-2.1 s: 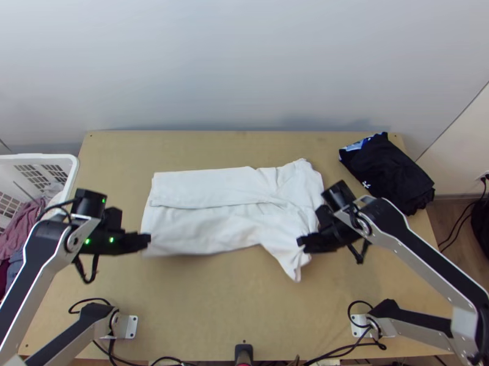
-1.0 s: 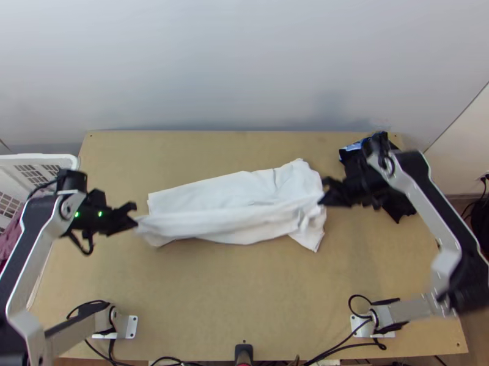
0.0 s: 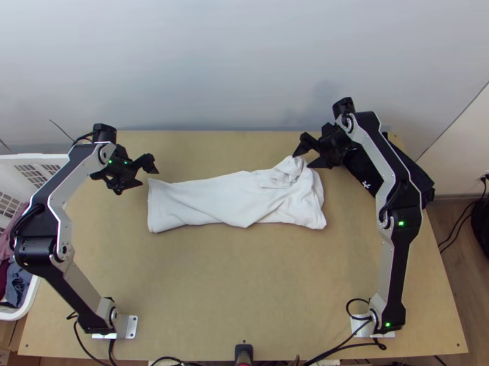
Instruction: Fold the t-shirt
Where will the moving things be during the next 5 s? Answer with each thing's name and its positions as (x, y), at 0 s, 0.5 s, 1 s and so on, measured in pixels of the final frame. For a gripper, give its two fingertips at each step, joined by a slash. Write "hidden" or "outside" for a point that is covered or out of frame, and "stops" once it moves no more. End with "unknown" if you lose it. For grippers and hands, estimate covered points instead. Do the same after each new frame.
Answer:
white t-shirt: (240, 198) (240, 198) (240, 198) (240, 198) (240, 198) (232, 197) (223, 196) (227, 196) (231, 195) (234, 195) (235, 196)
robot's left gripper: (140, 184)/(158, 172) (134, 203)/(154, 193) (145, 212)/(166, 205) (159, 212)/(168, 209) (161, 205)/(162, 205) (159, 195)/(159, 195) (139, 191)/(140, 190) (114, 186)/(115, 185) (169, 163)/(170, 163) (231, 181)/(232, 181) (250, 188)/(269, 188)
robot's right gripper: (291, 155)/(308, 166) (286, 145)/(307, 155) (266, 165)/(292, 163) (256, 178)/(281, 173) (237, 204)/(260, 197) (238, 210)/(260, 203) (252, 164)/(277, 161) (278, 167)/(304, 167) (289, 187)/(314, 186) (297, 189)/(323, 190) (299, 192)/(325, 193)

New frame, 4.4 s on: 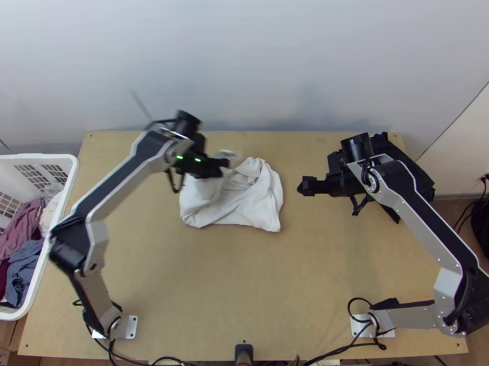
white t-shirt: (234, 195) (235, 196) (235, 196) (236, 197) (241, 196) (248, 195) (248, 195) (248, 195) (247, 192) (247, 186) (249, 165)
robot's left gripper: (222, 177)/(223, 177) (248, 189)/(260, 188) (237, 174)/(261, 173) (191, 178)/(213, 174) (171, 180)/(194, 175) (149, 184)/(171, 176) (134, 191)/(156, 181) (134, 193)/(155, 182) (136, 192)/(156, 181) (135, 189)/(156, 178) (133, 190)/(154, 178)
robot's right gripper: (296, 189)/(322, 190) (299, 191)/(325, 192) (287, 183)/(312, 183) (229, 186)/(254, 179) (239, 204)/(261, 197) (246, 198)/(268, 184) (246, 225)/(256, 198) (245, 227)/(248, 201) (238, 209)/(239, 193) (235, 185)/(236, 180) (253, 145)/(257, 141)

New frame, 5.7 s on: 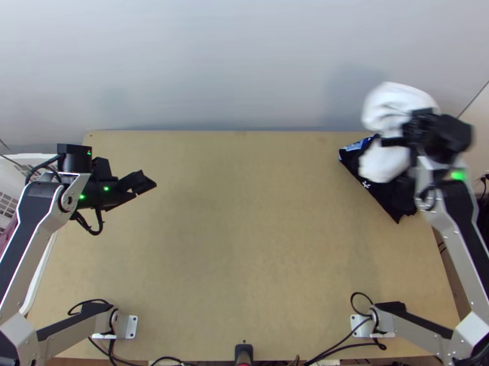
white t-shirt: (396, 130) (466, 169) (416, 148) (398, 159) (397, 159) (394, 162) stops
robot's left gripper: (134, 196)/(156, 184) (134, 201)/(156, 190) (118, 203)/(141, 191) (111, 207)/(133, 195) (113, 208)/(135, 196) (113, 211)/(136, 200) (113, 211)/(136, 199) (90, 198)/(116, 188) (81, 205)/(109, 198) (78, 216)/(109, 211) (97, 224)/(126, 223)
robot's right gripper: (422, 109)/(430, 108) outside (415, 129)/(422, 128) (384, 157)/(405, 155) (394, 138)/(428, 141) (390, 141)/(417, 148) (383, 166)/(409, 173) (394, 132)/(425, 139) (338, 181)/(371, 176) (339, 219)/(371, 212) (344, 222)/(377, 217)

